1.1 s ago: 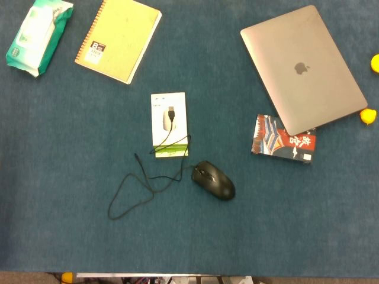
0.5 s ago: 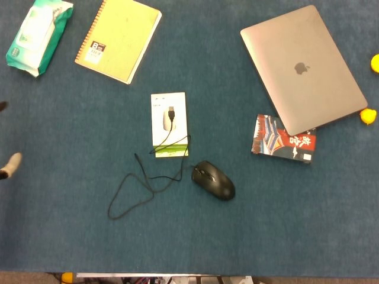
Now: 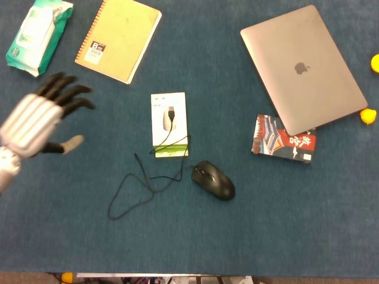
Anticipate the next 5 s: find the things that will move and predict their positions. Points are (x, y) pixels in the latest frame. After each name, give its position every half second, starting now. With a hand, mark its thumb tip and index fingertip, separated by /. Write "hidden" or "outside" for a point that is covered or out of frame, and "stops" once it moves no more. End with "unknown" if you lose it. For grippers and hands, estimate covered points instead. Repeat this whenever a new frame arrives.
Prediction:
five-fingered robot hand: (82, 138)/(94, 108) (122, 142)/(143, 125) (135, 131)/(158, 116) (145, 121)/(173, 106) (160, 121)/(189, 108) (165, 119)/(191, 109) (165, 119)/(184, 111) (167, 118)/(184, 113) (167, 118)/(184, 113) (166, 118)/(181, 113) (163, 119)/(179, 115)

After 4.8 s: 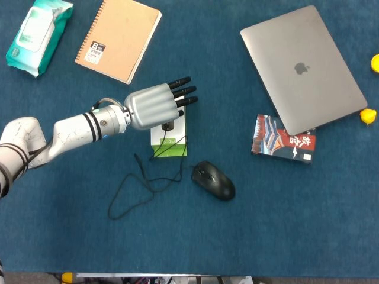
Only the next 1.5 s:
five-fingered robot hand: (165, 118)/(180, 114) (161, 120)/(178, 116) (158, 117)/(175, 113) (152, 109)/(171, 105)

